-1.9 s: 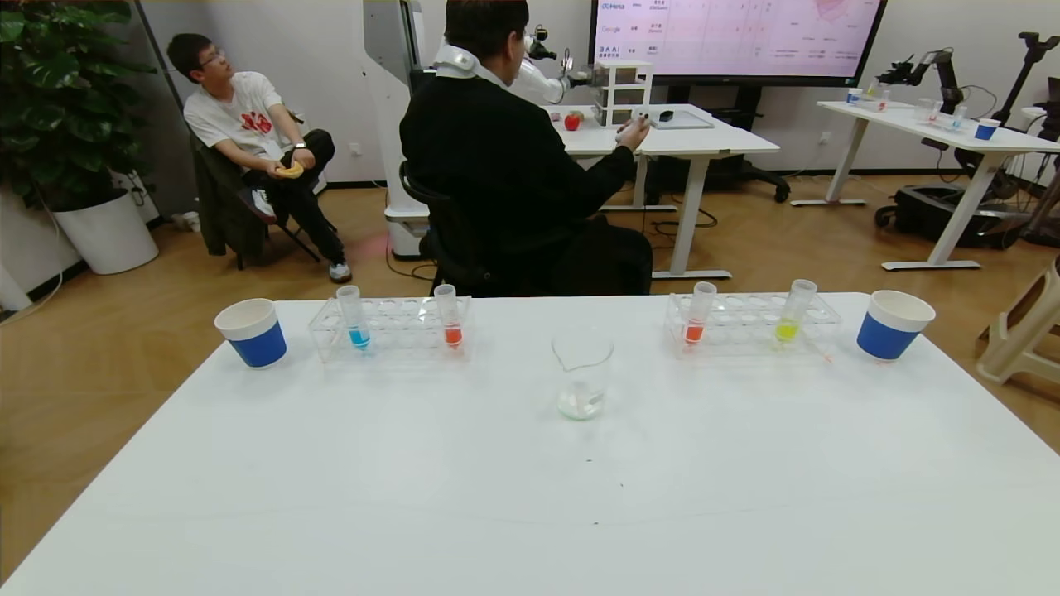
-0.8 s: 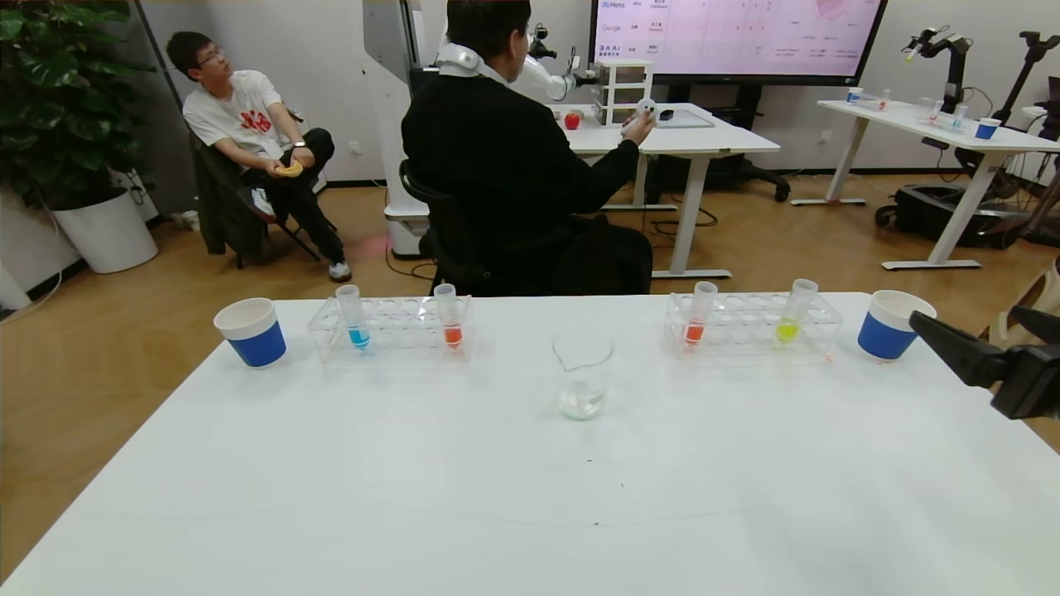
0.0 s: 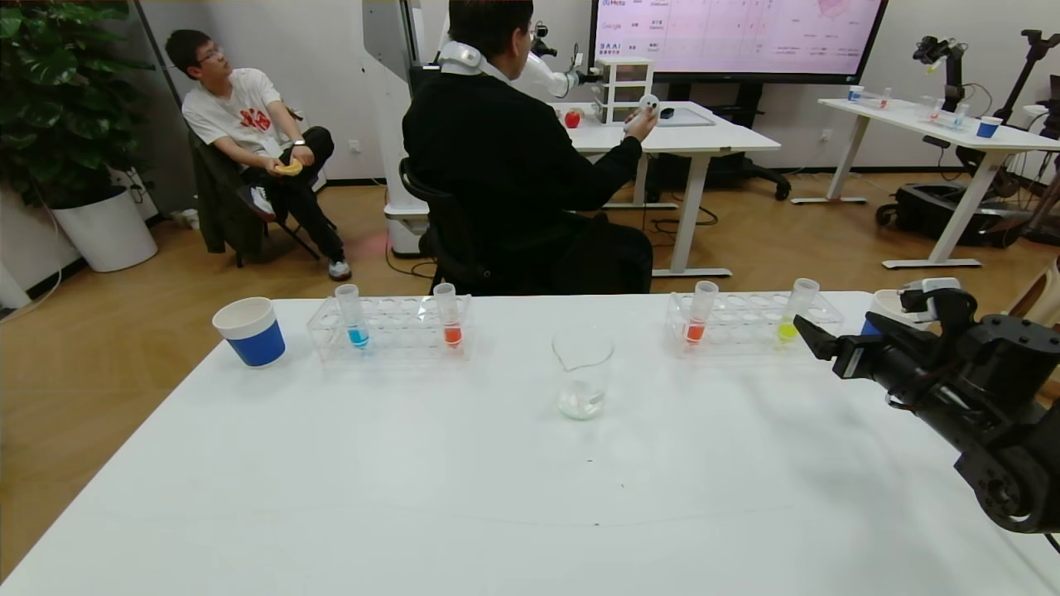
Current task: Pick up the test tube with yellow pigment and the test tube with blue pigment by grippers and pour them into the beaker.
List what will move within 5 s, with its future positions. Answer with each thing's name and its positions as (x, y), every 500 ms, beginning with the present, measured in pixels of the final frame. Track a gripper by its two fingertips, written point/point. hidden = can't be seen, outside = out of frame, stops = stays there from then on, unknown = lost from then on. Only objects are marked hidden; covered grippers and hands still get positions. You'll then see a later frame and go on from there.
test tube with yellow pigment: (795, 313) (795, 313) (795, 313) (795, 313) (800, 310) (812, 284) (817, 254) (742, 230) (647, 233) (630, 255) (613, 276)
right gripper: (795, 318)/(866, 313) (770, 305)/(837, 300) (755, 289)/(820, 286) (763, 285)/(818, 282) (783, 278)/(818, 283) (795, 252)/(834, 257) (798, 223)/(842, 228) (718, 202)/(762, 201) (618, 216)/(657, 202) (599, 246)/(628, 226) (580, 276)/(600, 250)

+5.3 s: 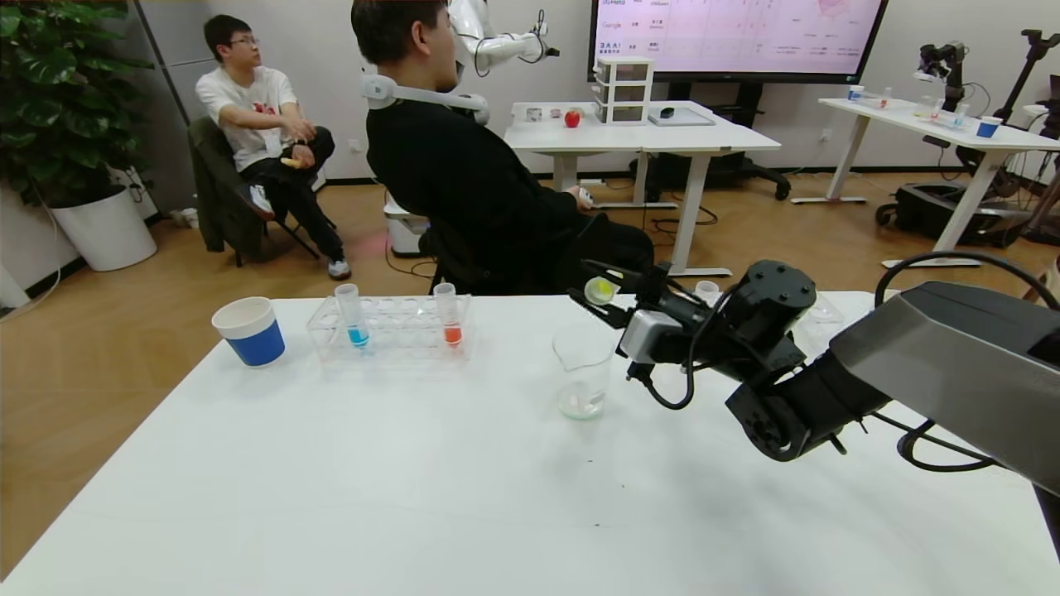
test tube with yellow pigment: (605, 288) (600, 273) (601, 272) (602, 274) (604, 276) (602, 279) (609, 256) (657, 224) (749, 215) (862, 225) (941, 242)
right gripper: (570, 291)/(585, 263) (563, 279)/(574, 252) (564, 281)/(574, 255) (566, 287)/(575, 262) (566, 290)/(574, 267) (566, 296)/(571, 275) (571, 265)/(584, 241) (625, 213)/(653, 193) (727, 178)/(769, 175) (841, 187)/(882, 187) (920, 204)/(961, 206)

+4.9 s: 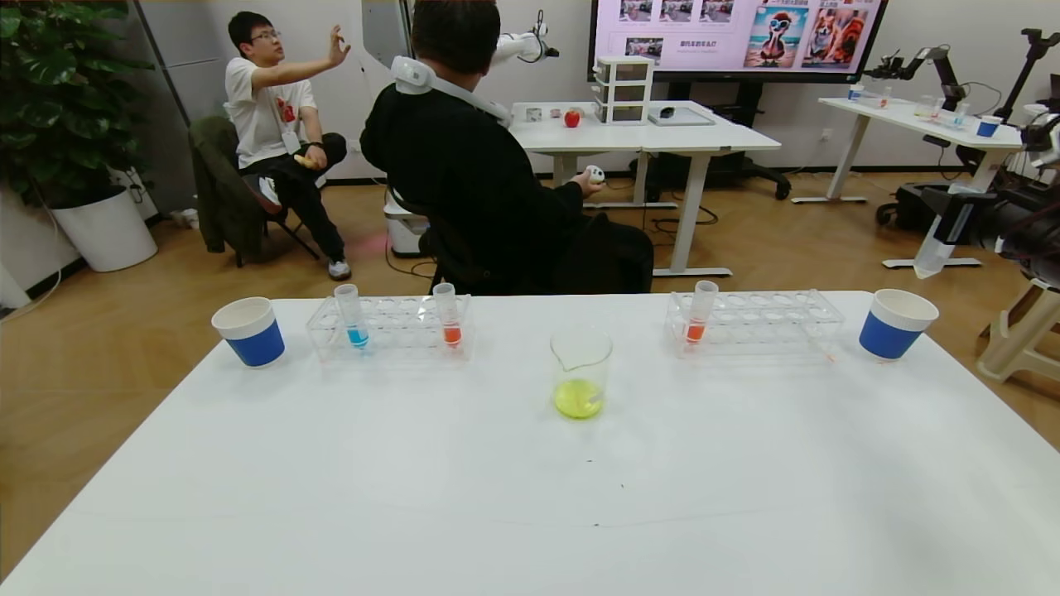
test tube with yellow pigment: (946, 232) (927, 269) (913, 291) (914, 288) (929, 261) (915, 270) (908, 289) (904, 309) stops
right gripper: (924, 194)/(966, 195) (907, 232)/(950, 236) (898, 253)/(937, 258) (895, 249)/(936, 252) (905, 225)/(946, 227) (893, 235)/(933, 237) (876, 245)/(932, 246) (859, 252)/(936, 254) (824, 225)/(910, 224) (765, 175)/(856, 168) (866, 131)/(969, 113)

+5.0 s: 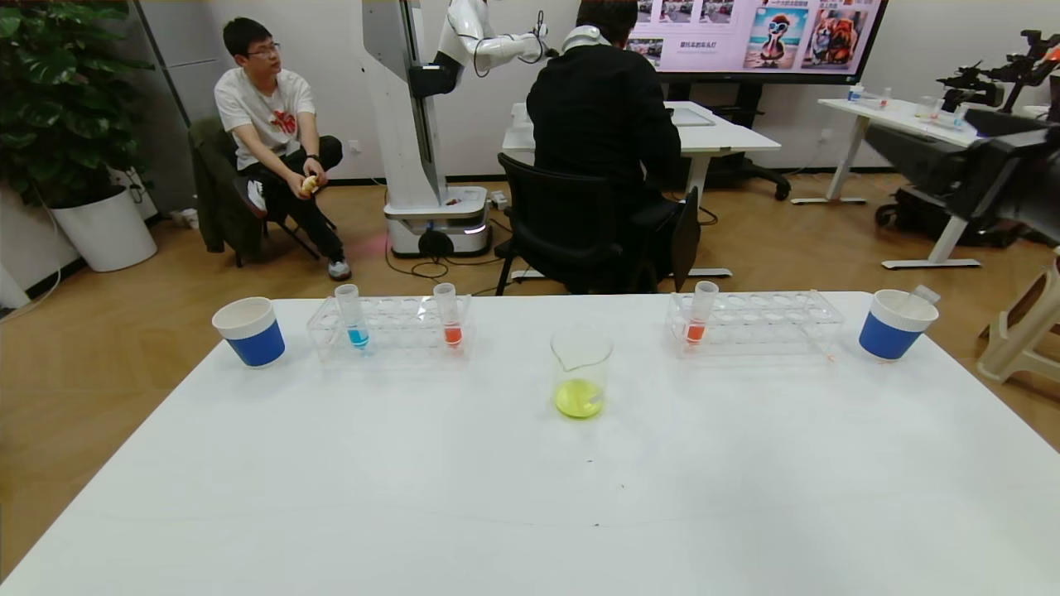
left gripper: outside outside outside outside outside outside outside (55, 249)/(177, 254) (219, 261)/(312, 264) (285, 311)/(361, 312) (315, 314)/(383, 313)

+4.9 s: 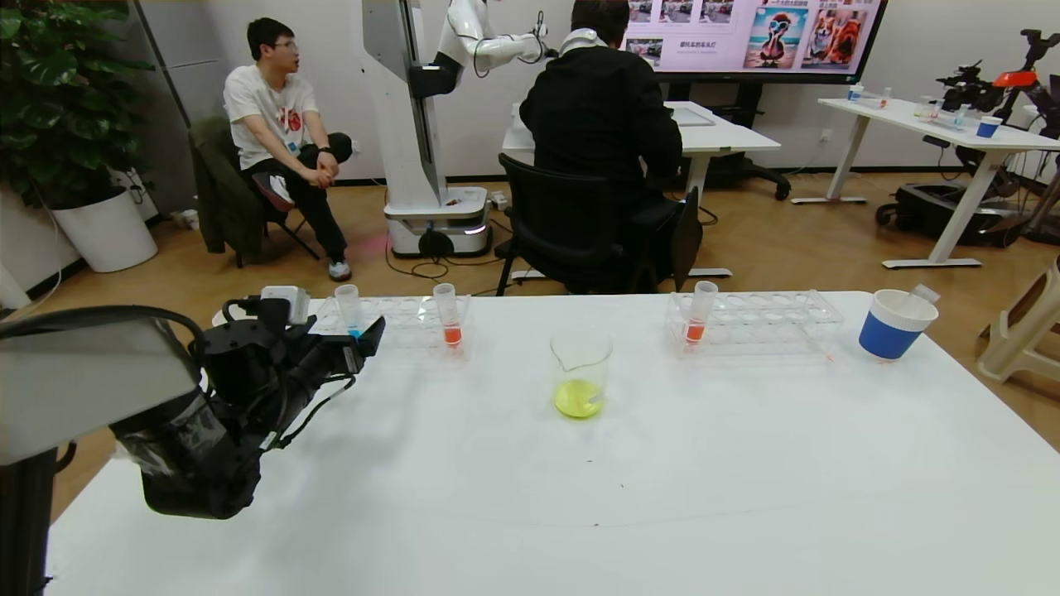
test tube with blue pigment: (353, 318) (353, 318) (352, 318) (350, 313) (348, 292) (341, 269) (396, 243) (502, 229) (557, 241) (581, 270) (575, 274)
left gripper: (315, 316)/(383, 316) (317, 297)/(383, 294) (325, 296)/(376, 293) (333, 291)/(360, 288) (329, 270)/(357, 267) (321, 247)/(351, 244) (377, 216)/(411, 217) (492, 201)/(524, 217) (556, 218)/(581, 242) (589, 252)/(593, 284) (586, 260)/(587, 290)

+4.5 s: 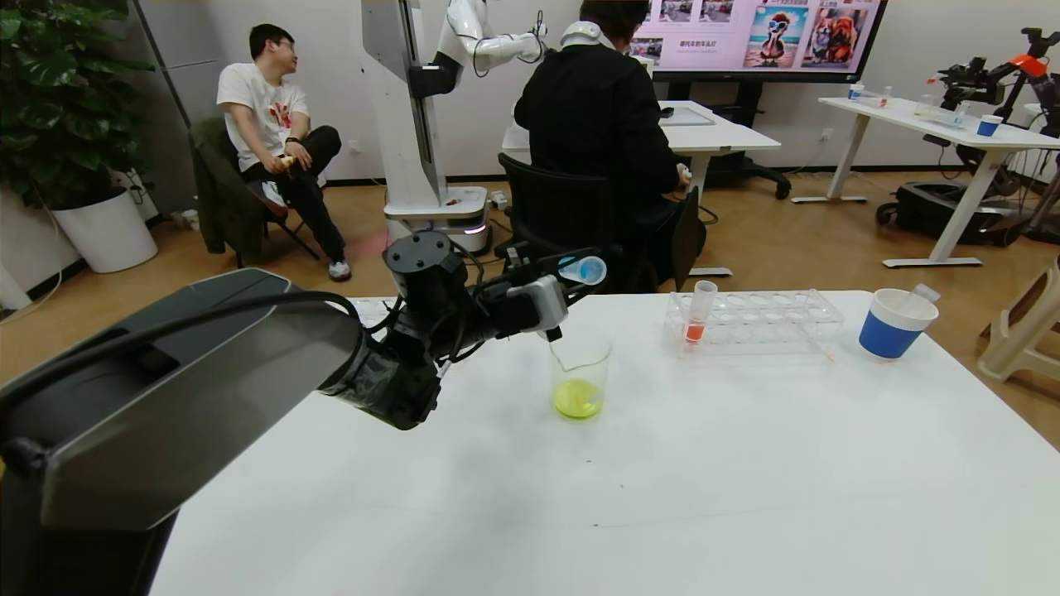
test tube with blue pigment: (581, 270) (575, 274) (569, 278) (564, 281) (559, 278) (557, 278) (558, 280) (540, 247) (501, 226) (468, 227) (348, 227)
left gripper: (590, 252)/(593, 283) (587, 259)/(588, 290) (584, 267)/(582, 296) (581, 273)/(577, 301) (578, 272)/(571, 300) (577, 276)/(566, 303) (579, 282)/(566, 306) (555, 234)/(554, 266) (495, 207)/(520, 224) (458, 198)/(489, 199) (331, 195)/(366, 194)

